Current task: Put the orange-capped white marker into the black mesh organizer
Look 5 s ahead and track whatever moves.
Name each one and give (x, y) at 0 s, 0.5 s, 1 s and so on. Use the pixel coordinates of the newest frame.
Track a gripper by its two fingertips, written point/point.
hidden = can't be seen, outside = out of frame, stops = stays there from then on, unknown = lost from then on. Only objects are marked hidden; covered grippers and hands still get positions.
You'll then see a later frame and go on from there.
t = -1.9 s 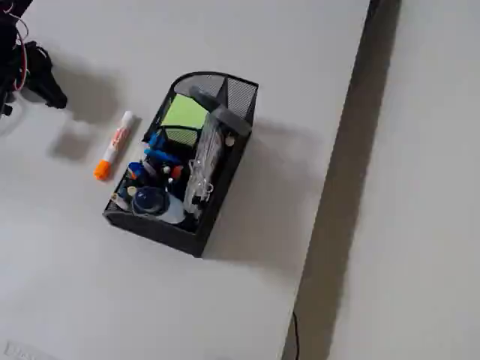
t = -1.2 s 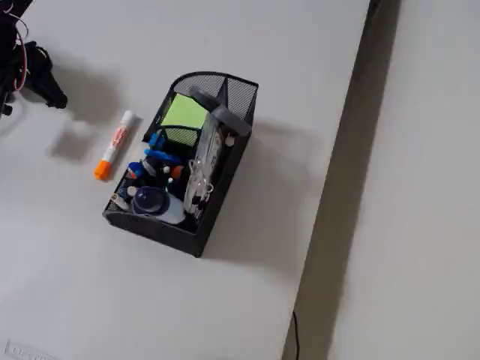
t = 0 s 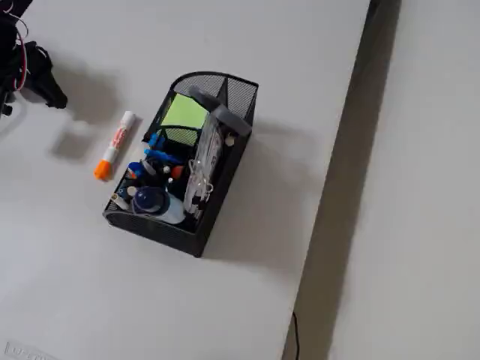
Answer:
orange-capped white marker: (115, 146) (115, 146) (114, 145) (111, 142) (108, 140) (105, 122) (101, 79) (124, 102) (147, 124) (165, 141) (164, 140)
black robot gripper: (65, 103)/(61, 107) (69, 104)/(62, 110) (78, 110)/(69, 114) (94, 124)/(83, 123) (110, 137)/(97, 132) (118, 124)/(104, 123) (114, 71)/(101, 87) (136, 94)/(121, 114) (158, 117)/(141, 141) (170, 130)/(152, 157) (144, 106)/(125, 130)

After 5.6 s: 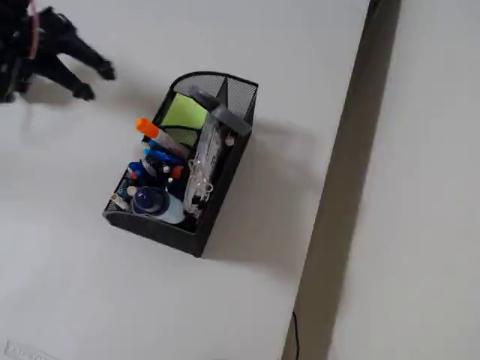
black robot gripper: (113, 77)/(92, 98) (74, 80)/(67, 89) (64, 90)/(60, 96) (62, 102)/(58, 107) stops

